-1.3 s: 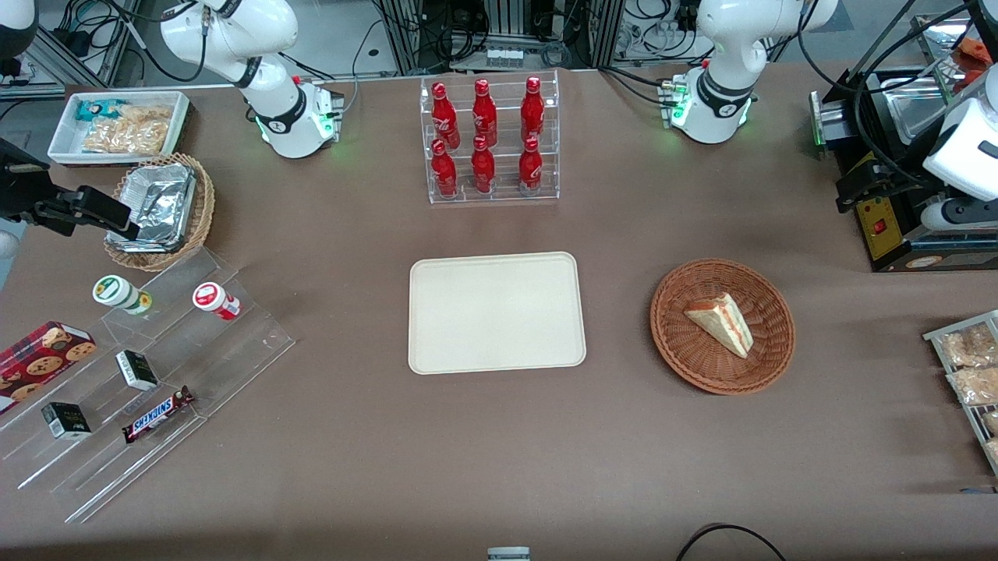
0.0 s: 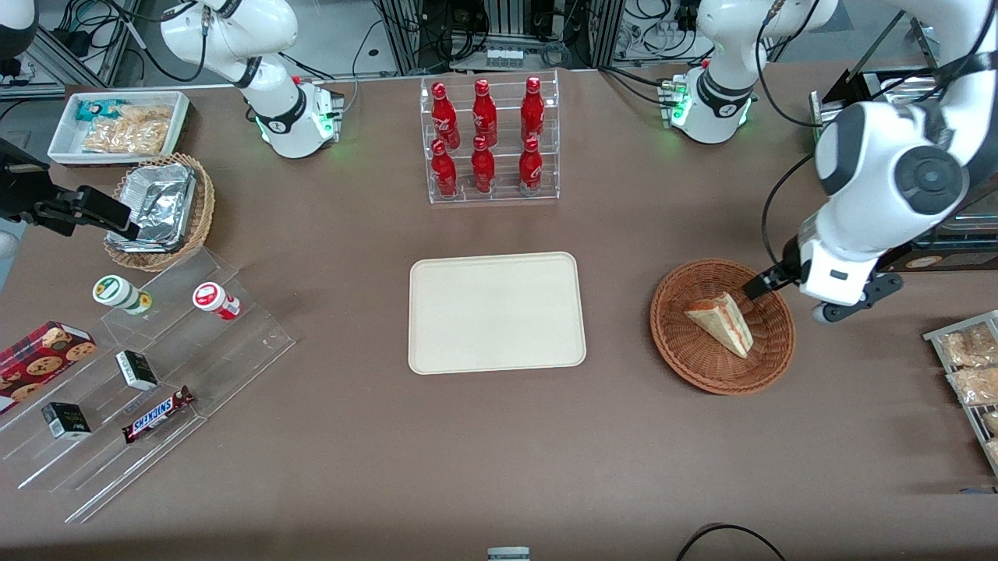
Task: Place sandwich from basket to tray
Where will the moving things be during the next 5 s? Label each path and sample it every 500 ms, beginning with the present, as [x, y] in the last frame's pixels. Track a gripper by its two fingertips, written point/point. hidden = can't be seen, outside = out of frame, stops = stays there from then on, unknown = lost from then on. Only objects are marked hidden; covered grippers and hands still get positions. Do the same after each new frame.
triangular sandwich: [722, 323] [722, 323] [722, 323] [722, 323] [723, 325] [706, 322] [648, 314] [554, 312] [506, 317] stops
gripper: [753, 293]/[796, 271] [731, 312]/[761, 283] [714, 318]/[741, 289] [708, 315]/[734, 287] [718, 312]/[725, 304] [731, 303]/[735, 299] [642, 281]/[647, 278] [540, 290]/[545, 288] [499, 289]/[504, 288] [498, 296]/[506, 295] [482, 299]/[515, 295]

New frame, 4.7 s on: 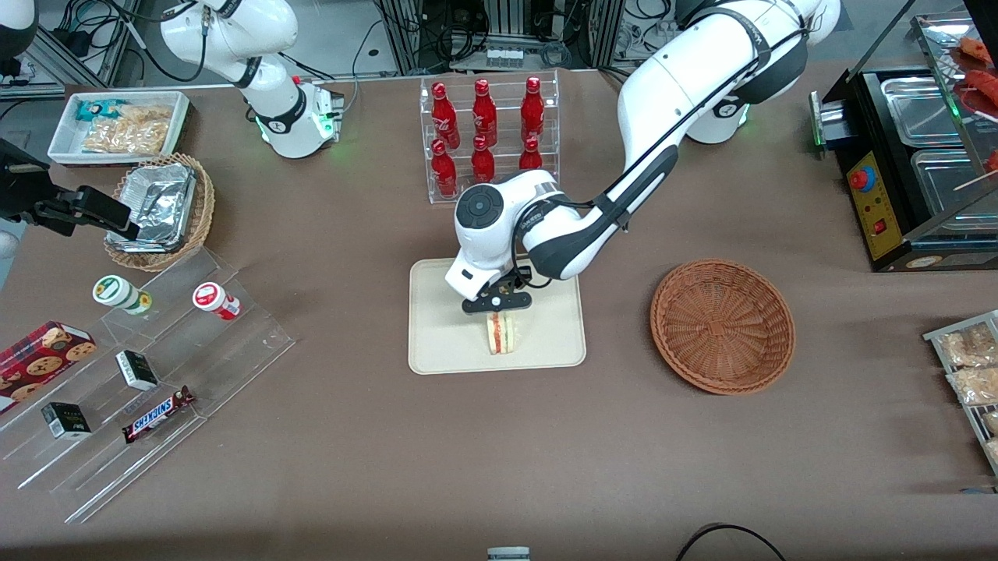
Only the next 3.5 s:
gripper: [492, 295]/[508, 293] [484, 298]/[527, 291] [558, 309]/[605, 288] [661, 305]/[709, 272] [723, 274]/[777, 245] [815, 237]/[876, 220] [846, 218]/[908, 208] [845, 198]/[908, 192]

